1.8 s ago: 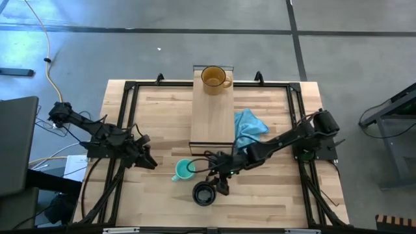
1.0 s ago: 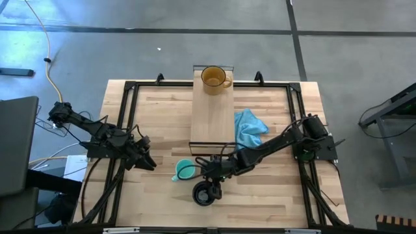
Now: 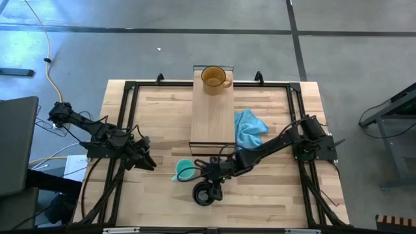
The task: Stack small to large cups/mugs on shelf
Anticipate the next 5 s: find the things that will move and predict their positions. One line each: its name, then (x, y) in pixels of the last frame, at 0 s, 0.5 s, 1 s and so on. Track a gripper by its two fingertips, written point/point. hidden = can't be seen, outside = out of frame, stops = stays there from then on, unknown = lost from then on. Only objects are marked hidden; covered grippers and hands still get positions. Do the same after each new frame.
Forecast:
black mug: (204, 194) (206, 194) (208, 194) (211, 193) (214, 192) (214, 190) (212, 171) (213, 147) (213, 126) (212, 114) (213, 109)
robot's right gripper: (204, 189)/(204, 181) (203, 185)/(203, 184) (207, 184)/(208, 184) (222, 186)/(222, 186) (227, 184)/(227, 184) (223, 184)/(223, 184) (225, 168)/(225, 168) (226, 141)/(226, 141) (224, 120)/(224, 120) (222, 106)/(222, 106) (223, 102)/(223, 102)

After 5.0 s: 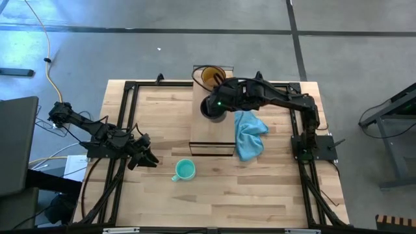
black mug: (213, 109) (214, 106) (211, 107) (211, 103) (212, 105) (217, 103) (226, 95) (252, 91) (252, 95) (235, 104) (223, 107)
robot's right gripper: (223, 102)/(223, 102) (224, 99)/(224, 99) (219, 99)/(219, 99) (221, 99)/(221, 99) (221, 100)/(221, 100) (227, 94)/(227, 94) (237, 88)/(237, 88) (263, 81)/(263, 81) (273, 92)/(273, 92) (245, 99)/(245, 99) (230, 99)/(230, 99)

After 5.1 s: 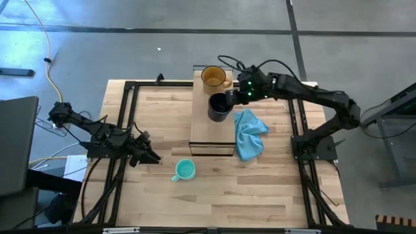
black mug: (220, 107) (218, 103) (215, 103) (214, 104) stops
robot's right gripper: (228, 99)/(228, 99) (226, 97)/(226, 97) (223, 97)/(223, 97) (222, 97)/(222, 97) (222, 99)/(222, 99) stops

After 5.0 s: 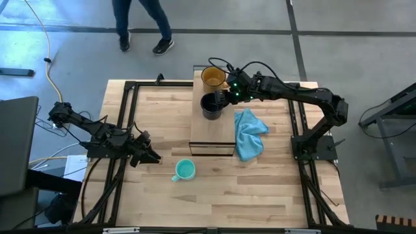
robot's right gripper: (219, 100)/(220, 100) (218, 100)/(222, 100) (220, 98)/(223, 98) (221, 99)/(224, 99) (221, 100)/(223, 100) (221, 101)/(223, 100) (220, 99)/(222, 99) (219, 98)/(221, 97) (219, 98)/(223, 97) (227, 86)/(231, 84) (247, 105)/(250, 101)

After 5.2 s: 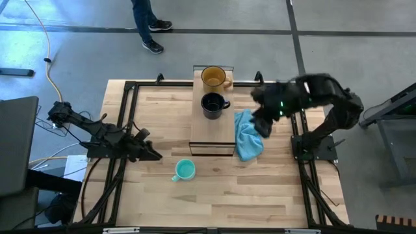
turquoise mug: (185, 170) (185, 170) (185, 170) (186, 169) (190, 169) (198, 171) (206, 173) (209, 174) (209, 174) (207, 168) (207, 167)
robot's left gripper: (162, 158)/(160, 160) (165, 163)/(165, 166) (169, 167)/(170, 170) (171, 177)/(173, 181) (185, 182)/(186, 187) (206, 193)/(206, 200) (199, 192)/(200, 199) (191, 184)/(191, 191) (183, 175)/(184, 182) (180, 171)/(181, 177) (180, 171)/(181, 177)
robot's right gripper: (249, 121)/(252, 116) (247, 158)/(249, 152) (231, 173)/(233, 168) (223, 173)/(226, 169) (222, 174)/(225, 169) (224, 177)/(227, 172) (231, 185)/(235, 181) (217, 193)/(221, 189) (212, 189)/(216, 186) (215, 189)/(219, 186) (212, 191)/(215, 187)

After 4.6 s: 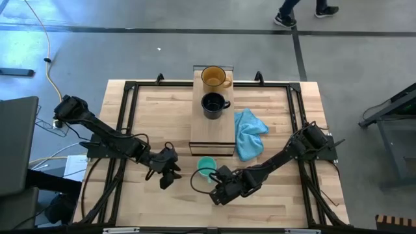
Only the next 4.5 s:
turquoise mug: (207, 167) (207, 167) (207, 167) (206, 166) (210, 166) (213, 172) (221, 169) (230, 159) (237, 147) (236, 133)
robot's right gripper: (216, 188)/(219, 186) (211, 191)/(216, 186) (205, 182)/(213, 178) (205, 181)/(212, 177) (208, 181)/(210, 180) (215, 186)/(215, 186) (227, 183)/(227, 183) (241, 171)/(241, 170) (250, 159)/(250, 158) (247, 139)/(247, 138)

